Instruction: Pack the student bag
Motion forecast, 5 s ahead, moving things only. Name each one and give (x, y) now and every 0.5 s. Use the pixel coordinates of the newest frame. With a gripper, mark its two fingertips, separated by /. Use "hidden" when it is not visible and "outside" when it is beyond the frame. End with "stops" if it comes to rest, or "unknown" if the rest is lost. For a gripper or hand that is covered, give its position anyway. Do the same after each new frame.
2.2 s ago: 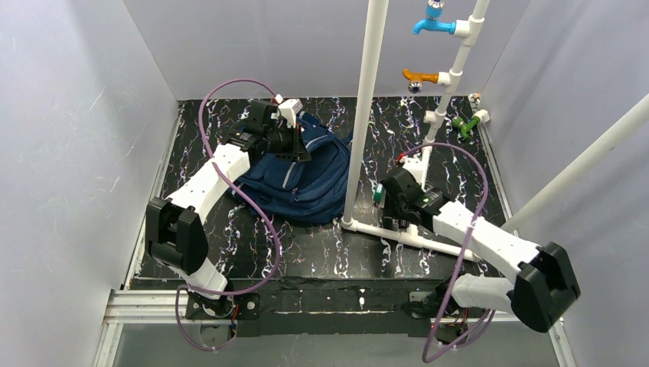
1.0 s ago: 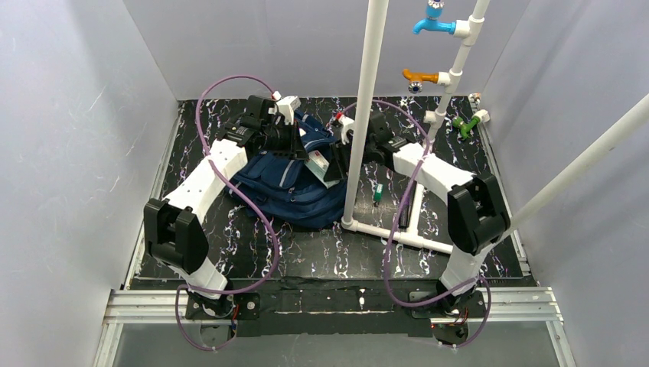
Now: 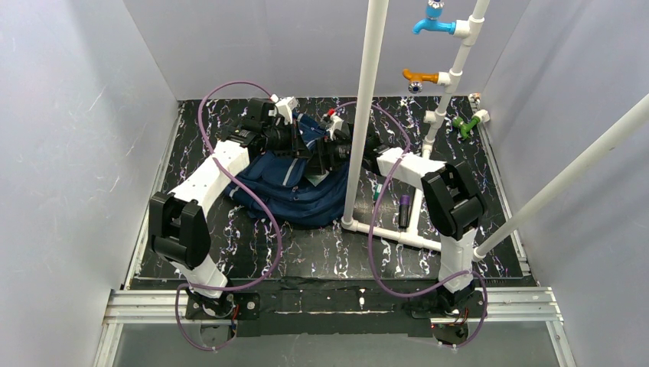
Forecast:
small white box: (315, 172) (318, 170) (318, 163) (318, 157) stops
green and white glue stick: (378, 194) (378, 194) (378, 194) (378, 194) (378, 194) (378, 194) (378, 194) (378, 194) hidden (313, 160) (312, 163)
right gripper: (311, 172)/(311, 155) (320, 179)/(318, 155) (330, 176)/(329, 153) (332, 164)/(330, 147) (335, 159)/(334, 145) (340, 158)/(341, 147) (359, 179)/(367, 176) (376, 197)/(386, 201) (355, 190)/(361, 187) (318, 175)/(324, 162) (307, 178)/(313, 160)

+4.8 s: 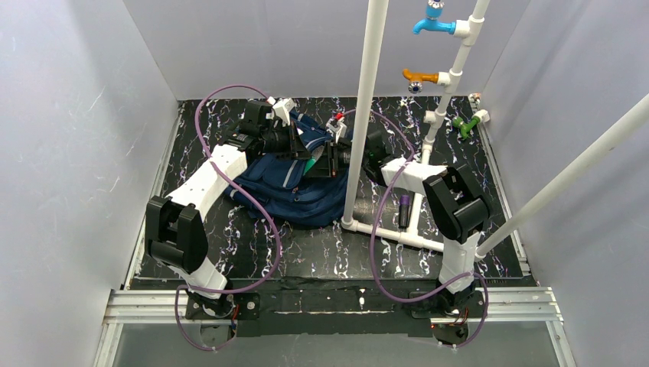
purple and black marker: (404, 211) (404, 211) (404, 211) (404, 211) (403, 211) (400, 210) (387, 205) (340, 159) (322, 157) (315, 161) (313, 168)
right gripper: (307, 175)/(314, 157) (307, 183)/(311, 165) (341, 181)/(346, 165) (393, 200)/(412, 202) (397, 208)/(409, 209) (395, 208)/(405, 209) (383, 201)/(392, 203) (335, 161)/(337, 155) (318, 160)/(318, 153) (313, 161)/(312, 154) (314, 167)/(312, 156)

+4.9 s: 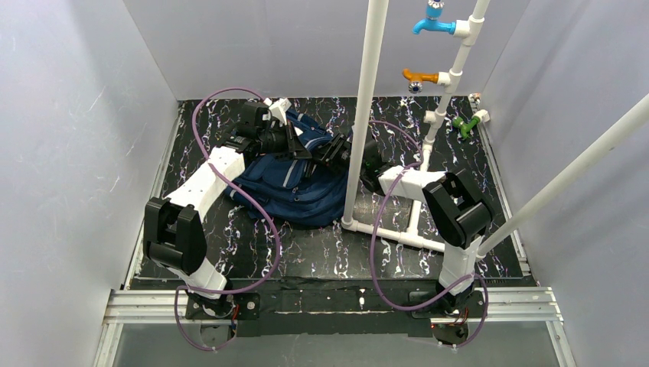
left gripper: (310, 158)/(310, 154) (310, 158)/(310, 154) (311, 163)/(311, 158) (311, 171)/(311, 165) (303, 190)/(303, 184) (295, 208)/(296, 202) (297, 211)/(298, 206) (300, 213)/(301, 209) (308, 212)/(309, 208) (316, 205)/(318, 199) (310, 195)/(314, 186)
right gripper: (314, 165)/(312, 155) (314, 174)/(311, 160) (321, 177)/(320, 163) (336, 176)/(337, 164) (341, 173)/(343, 163) (344, 172)/(345, 165) (342, 177)/(343, 172) (342, 179)/(343, 174) (344, 176)/(345, 171) (347, 165)/(347, 159) (334, 172)/(338, 168)

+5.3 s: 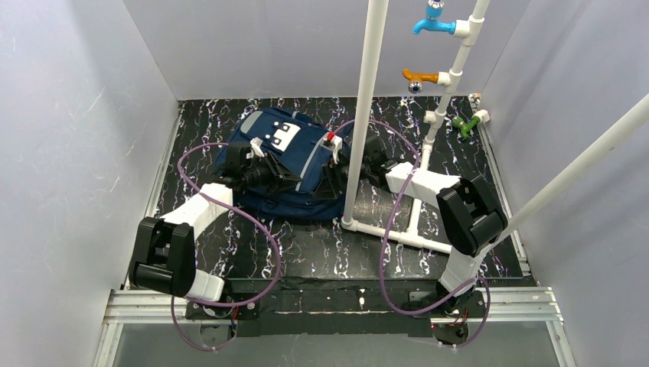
left gripper: (296, 187)/(301, 179) (294, 192)/(300, 183) (296, 200)/(303, 188) (294, 201)/(303, 191) (281, 202)/(291, 194) (278, 203)/(288, 194) (286, 201)/(295, 192) (293, 200)/(302, 190) (301, 199)/(305, 191) (306, 194)/(304, 189) (305, 192)/(301, 188)
right gripper: (315, 195)/(328, 199) (315, 199)/(325, 202) (322, 198)/(328, 202) (324, 194)/(330, 198) (328, 185)/(332, 189) (327, 181)/(331, 186) (319, 185)/(324, 189) (312, 188)/(318, 193) (311, 189)/(317, 193) (313, 189)/(319, 193) (317, 181)/(323, 185)

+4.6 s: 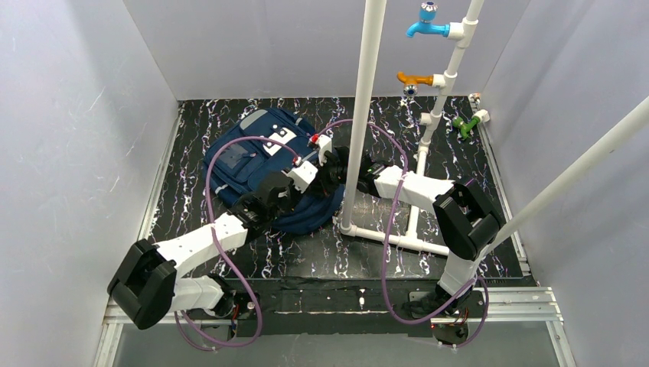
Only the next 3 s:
navy blue backpack: (274, 170) (270, 171) (263, 174) (256, 178) stops
left gripper: (307, 193)/(304, 189) (299, 193)/(295, 189) (295, 194)/(289, 188) (292, 194)/(284, 187) (283, 194)/(276, 174) (256, 193)/(261, 157) (230, 192)/(245, 153)
right gripper: (313, 189)/(319, 193) (324, 175)/(329, 179) (334, 164)/(336, 160) (342, 155)/(342, 142) (367, 153)/(366, 126) (411, 154)/(410, 119) (439, 151)/(436, 121)

